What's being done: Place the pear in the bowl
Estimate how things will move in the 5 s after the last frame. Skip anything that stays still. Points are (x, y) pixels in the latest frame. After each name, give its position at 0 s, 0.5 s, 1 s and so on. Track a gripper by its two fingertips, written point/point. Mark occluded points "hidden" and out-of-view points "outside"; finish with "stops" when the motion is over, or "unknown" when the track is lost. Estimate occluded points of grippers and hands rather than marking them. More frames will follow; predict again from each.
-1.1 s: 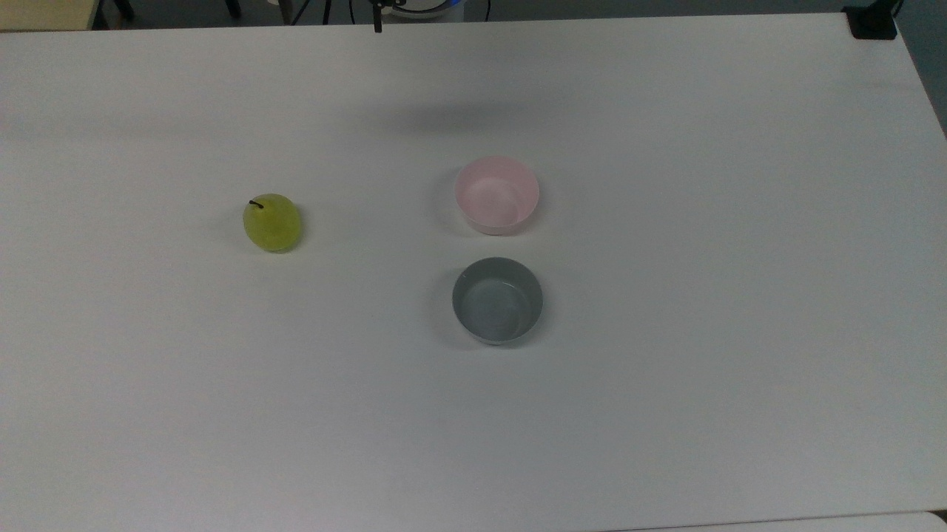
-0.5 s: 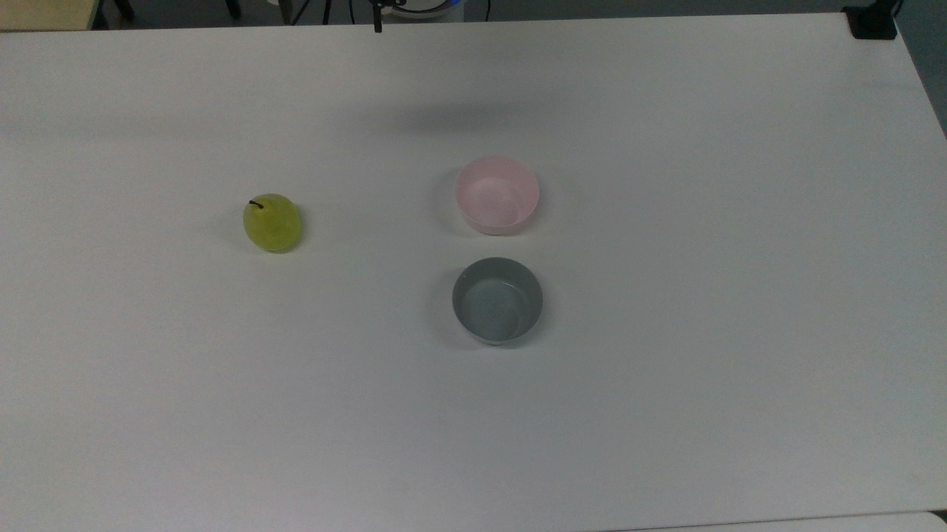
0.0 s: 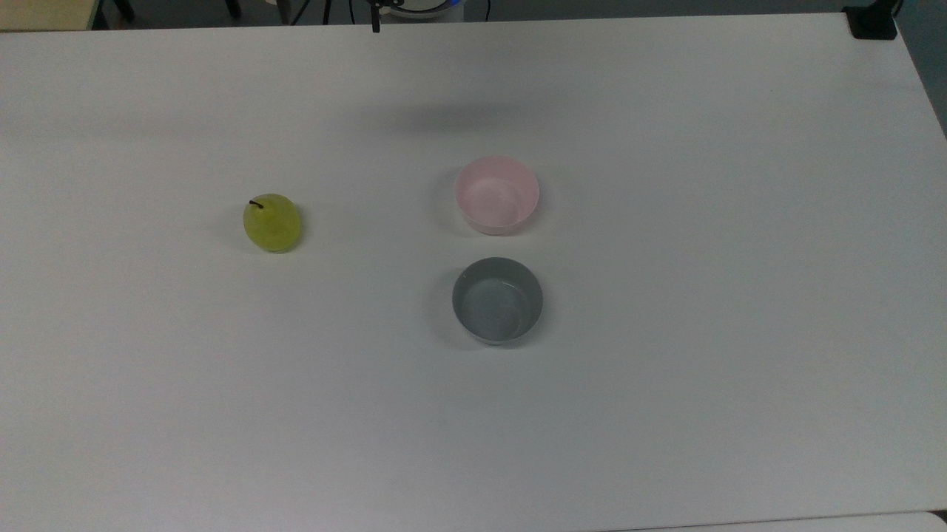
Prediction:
green pear: (272, 223) (272, 223) (272, 223) (272, 223) (272, 223) (272, 223) (272, 223) (272, 224) (264, 217) (250, 195) (251, 181)
gripper: (290, 19)/(372, 27) (245, 37)/(327, 42) (195, 62)/(276, 65) (206, 136)/(279, 137) (227, 196)/(293, 196) (229, 209)/(294, 208) (237, 223)/(301, 221) (244, 227)/(297, 225) (240, 226)/(293, 224) (213, 192)/(274, 191) (221, 181)/(282, 179)

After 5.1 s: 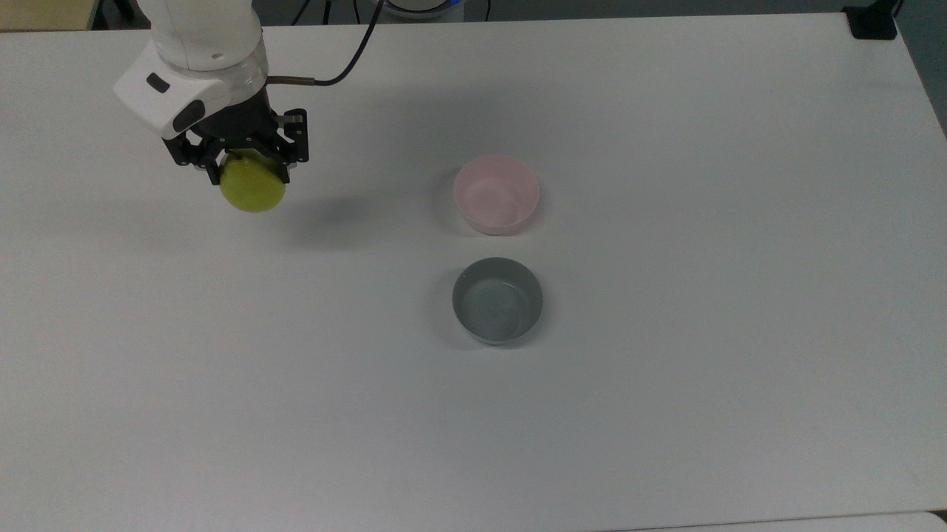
green pear: (252, 179) (275, 158) (424, 130) (500, 109) (501, 147) (498, 174) (494, 185) (490, 192) (498, 204) stops
gripper: (220, 180)/(282, 178) (245, 160)/(308, 158) (400, 126)/(461, 120) (471, 106)/(526, 98) (476, 152)/(525, 142) (474, 177)/(522, 168) (471, 189)/(519, 180) (468, 193)/(525, 182) (466, 192)/(527, 181) (450, 129)/(521, 121) (395, 54)/(477, 53)

